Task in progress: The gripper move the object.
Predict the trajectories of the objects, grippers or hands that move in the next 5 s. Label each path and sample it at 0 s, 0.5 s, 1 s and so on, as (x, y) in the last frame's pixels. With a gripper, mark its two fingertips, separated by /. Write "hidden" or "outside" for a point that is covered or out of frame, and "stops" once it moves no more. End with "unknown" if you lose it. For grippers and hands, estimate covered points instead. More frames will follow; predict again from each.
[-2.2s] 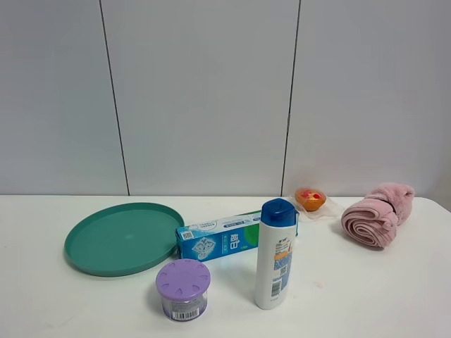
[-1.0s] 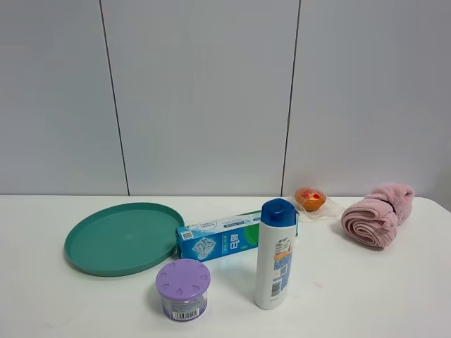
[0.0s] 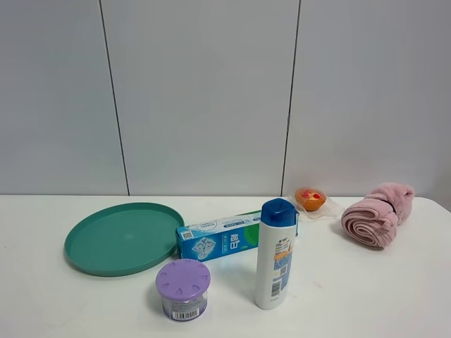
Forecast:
black robot gripper: outside (41, 197)/(96, 198) (143, 233)/(194, 248) (155, 253)/(201, 278) (162, 259)/(212, 288) (165, 266)/(215, 295) (168, 272)/(217, 301) (167, 276)/(217, 303) (162, 278)/(216, 302) (161, 277)/(218, 292) (161, 278)/(221, 281)

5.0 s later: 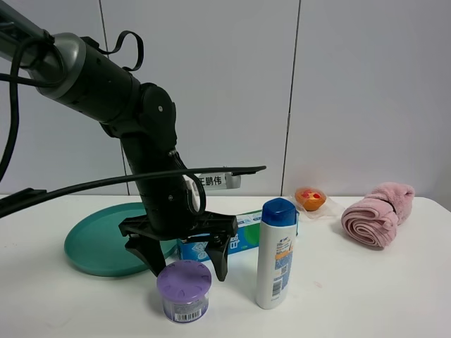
clear jar with purple lid: (185, 291) (185, 291) (183, 291) (181, 283) (174, 239) (197, 139) (233, 140) (244, 166) (242, 179) (240, 189) (240, 195)
black robot gripper: (161, 277)/(222, 280) (153, 287)/(215, 293) (152, 294)/(212, 300) (153, 289)/(210, 295) (151, 241)/(206, 249) (175, 138)/(225, 150) (215, 138)/(257, 149) (227, 164)/(265, 174) (225, 177)/(261, 187) (224, 186)/(258, 198) (224, 191)/(257, 204)

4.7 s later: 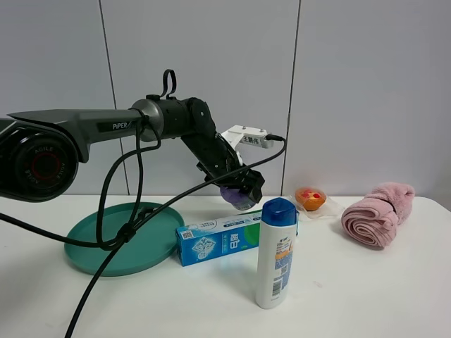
clear jar with purple lid: (240, 194) (240, 196) (239, 207) stops
black robot gripper: (224, 189)/(257, 203) (224, 192)/(257, 206) (223, 195)/(256, 210) (194, 112)/(223, 127) (66, 9)/(108, 17) outside outside outside outside outside outside

